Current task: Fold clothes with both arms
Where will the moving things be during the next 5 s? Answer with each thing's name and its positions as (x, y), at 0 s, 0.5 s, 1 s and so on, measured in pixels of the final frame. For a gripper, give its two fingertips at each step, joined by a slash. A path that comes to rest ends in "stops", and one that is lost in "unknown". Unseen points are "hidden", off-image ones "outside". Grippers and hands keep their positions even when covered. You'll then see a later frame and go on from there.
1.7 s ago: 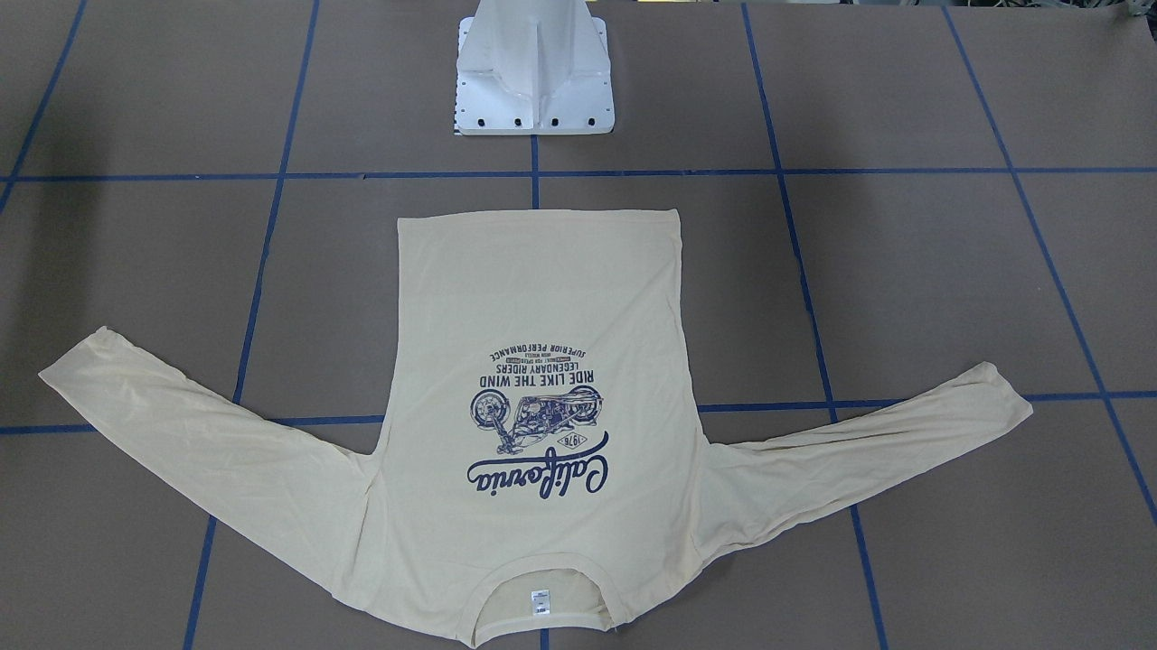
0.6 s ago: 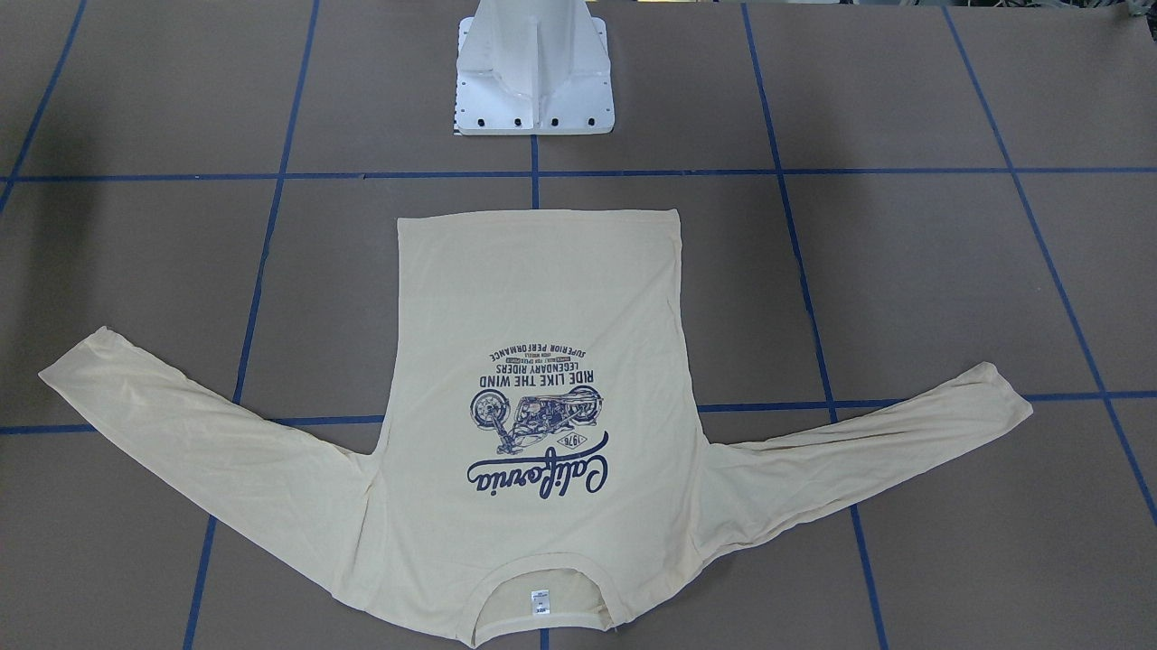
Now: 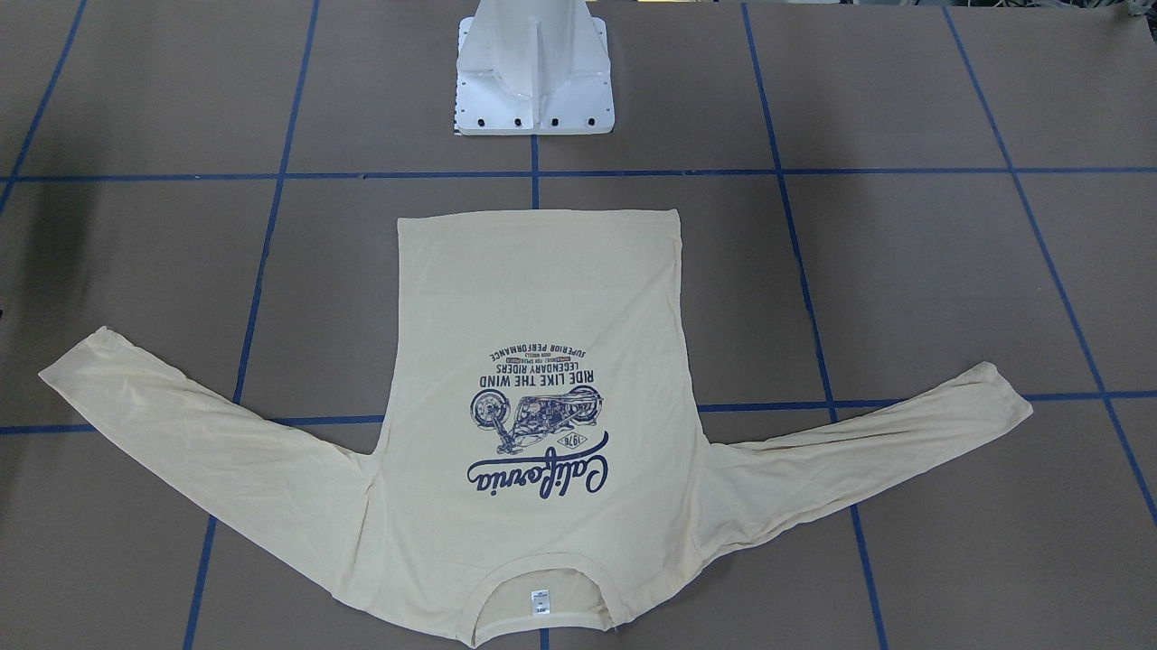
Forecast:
cream long-sleeved shirt: (528, 439) (528, 439) (528, 439) (528, 439) (528, 439) (531, 439) (538, 440) (550, 441) (566, 440) (582, 439) (582, 439)
robot's left gripper: outside outside outside outside outside outside outside outside/(1155, 163) outside/(1153, 161) stops
robot's right gripper: outside (43, 353)/outside (70, 364)/(12, 367) (75, 368)/(28, 369) (69, 370)/(40, 371) (56, 370)/(55, 370) (109, 379)/(108, 380) (349, 401)/(348, 401) (572, 426)/(571, 426) (687, 413)/(686, 413) (713, 439)/(711, 438)

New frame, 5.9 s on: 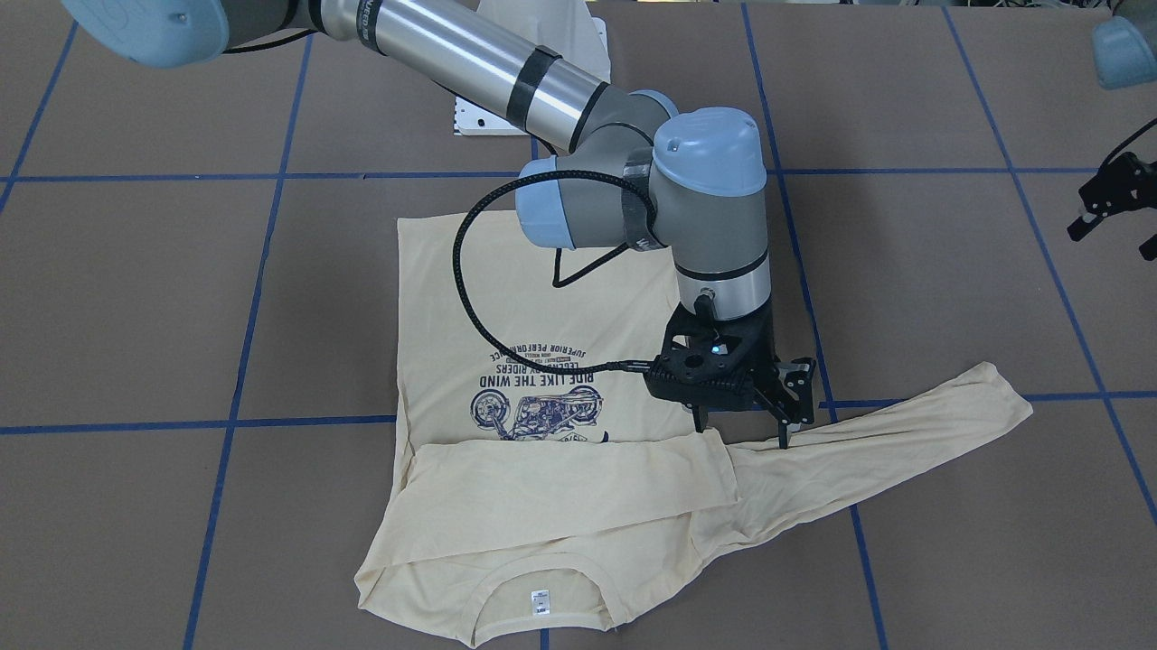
cream long-sleeved shirt: (582, 439) (582, 439) (582, 439) (582, 439) (582, 439) (582, 439) (578, 438) (569, 437) (560, 435) (552, 433) (546, 432)
robot's left gripper: (1140, 258)/(1073, 240) (1144, 367)/(1076, 351) (1097, 407)/(1039, 392) (1046, 407)/(1004, 396) (1032, 404)/(998, 395) (1020, 404)/(992, 396) (995, 400)/(994, 400) (942, 391)/(942, 391) (698, 385)/(698, 385) (497, 385)/(497, 385) (429, 417)/(429, 417)
robot's right gripper: (778, 445)/(706, 431) (671, 449)/(596, 428) (445, 392)/(382, 374) (365, 366)/(303, 351) (344, 362)/(283, 347) (342, 362)/(281, 347) (339, 363)/(278, 348) (306, 349)/(246, 335) (196, 338)/(131, 327) (119, 334)/(49, 325) (112, 332)/(41, 323)

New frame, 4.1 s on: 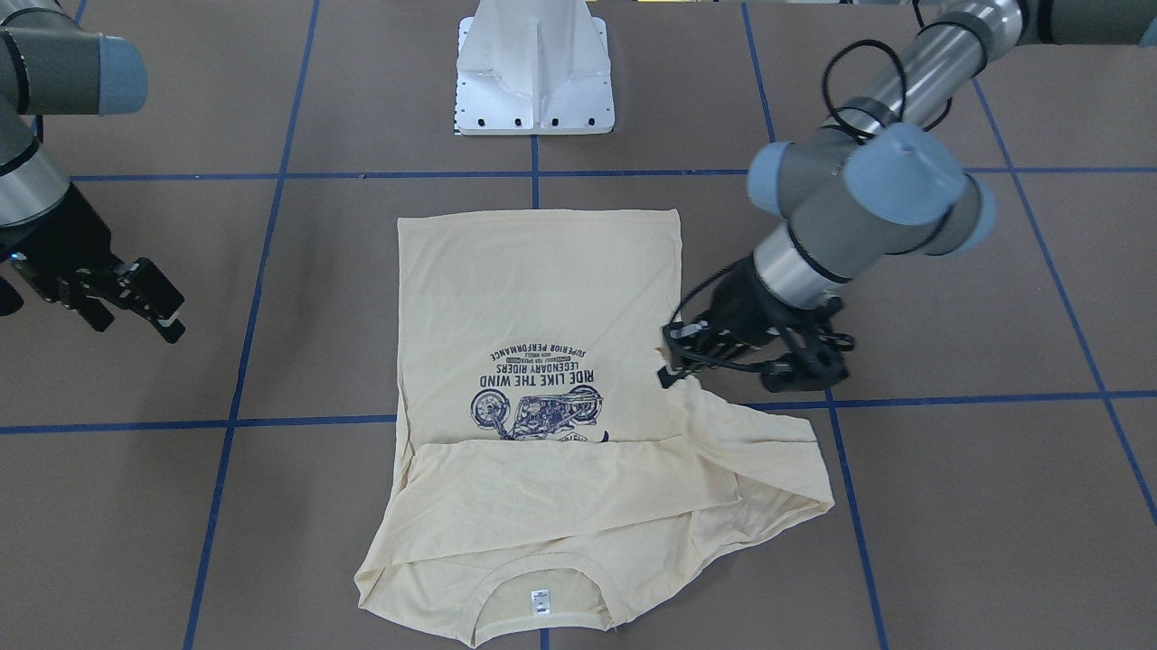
robot's left gripper: (668, 384)/(667, 384) (484, 388)/(483, 388) (426, 423)/(425, 423) (395, 453)/(392, 454) (424, 434)/(358, 448) (547, 375)/(482, 374) (674, 335)/(617, 321) (715, 329)/(660, 313) stops
robot's right gripper: (180, 338)/(114, 328) (117, 333)/(46, 325) (111, 332)/(40, 323) (107, 325)/(37, 315) (145, 310)/(81, 299) (303, 255)/(251, 240) (400, 199)/(360, 183) (428, 213)/(397, 195) (418, 226)/(389, 207) (416, 229)/(389, 212) (411, 229)/(396, 219)

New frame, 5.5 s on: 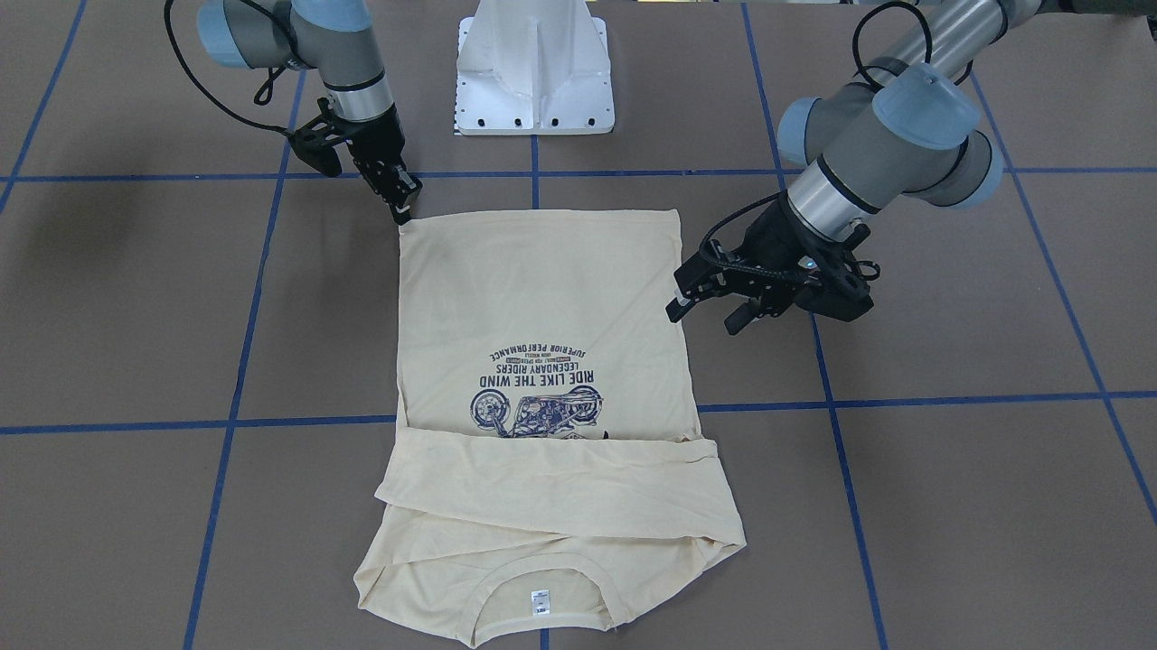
cream long-sleeved shirt: (546, 432) (545, 429) (544, 428) (544, 428) (544, 428) (544, 428) (544, 428) (544, 428) (543, 403) (541, 369) (536, 354)
robot's left gripper: (725, 331)/(671, 318) (776, 319)/(727, 313) (757, 258)/(714, 259) (714, 234)/(672, 242) (683, 220)/(647, 230) (679, 221)/(649, 231) (675, 219)/(649, 227) (669, 214)/(648, 221) (670, 210)/(670, 210) (671, 179)/(671, 180) (648, 123)/(648, 123)
robot's right gripper: (404, 223)/(404, 223) (392, 208)/(392, 208) (390, 205)/(390, 205) (390, 205)/(390, 205) (389, 206)/(389, 206) (389, 207)/(389, 207) (390, 206)/(390, 206) (390, 206)/(390, 206) (391, 205)/(391, 205) (401, 164)/(401, 164) (394, 113)/(394, 113)

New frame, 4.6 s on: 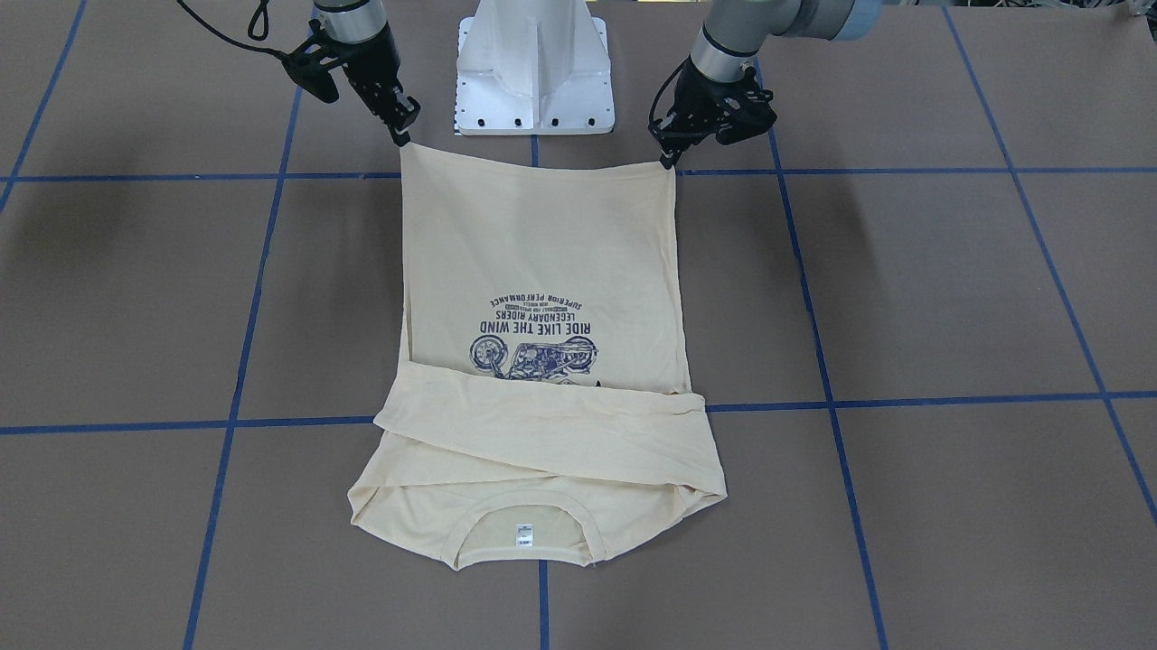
cream long-sleeved shirt: (541, 361) (534, 351) (528, 341) (525, 347) (525, 369) (526, 391) (529, 400) stops
robot's left gripper: (665, 167)/(664, 167) (646, 111)/(645, 111) (643, 121)/(643, 121) (657, 246)/(656, 246) (702, 342)/(702, 342) (704, 391)/(704, 392) (714, 441)/(713, 441) (716, 447)/(716, 447) (718, 450)/(713, 451) (733, 451)/(705, 457) (750, 421)/(722, 424)
robot's right gripper: (403, 145)/(403, 145) (389, 108)/(389, 108) (382, 137)/(382, 137) (376, 252)/(376, 252) (357, 357)/(357, 357) (356, 430)/(356, 430) (358, 476)/(358, 476) (361, 487)/(361, 487) (361, 489)/(361, 489) (373, 495)/(353, 476) (335, 407)/(306, 378)

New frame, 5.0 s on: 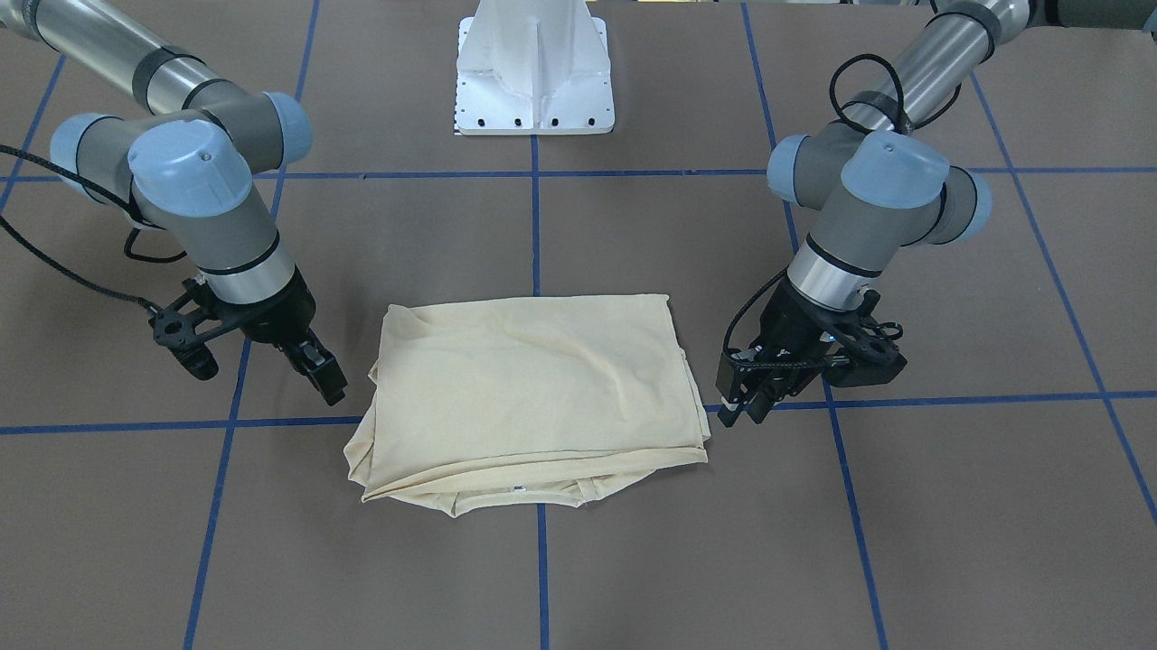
cream long-sleeved shirt: (530, 401) (530, 401) (530, 401) (530, 401) (530, 401) (508, 368) (481, 328) (454, 287) (449, 279) (444, 271) (441, 267)
robot's left gripper: (751, 420)/(724, 423) (763, 421)/(735, 424) (773, 425)/(744, 428) (781, 428)/(752, 431) (784, 428)/(757, 431) (787, 428)/(760, 431) (784, 427)/(758, 430) (755, 404)/(727, 404) (697, 333)/(669, 333) (648, 284)/(619, 286) (615, 260)/(587, 265)
robot's right gripper: (338, 399)/(309, 370) (403, 330)/(376, 302) (409, 314)/(382, 288) (404, 323)/(380, 299) (400, 324)/(384, 307) (393, 314)/(392, 314) (370, 258)/(369, 257) (375, 149)/(374, 148) (392, 112)/(373, 95) (389, 142)/(353, 109) (365, 194)/(327, 164)

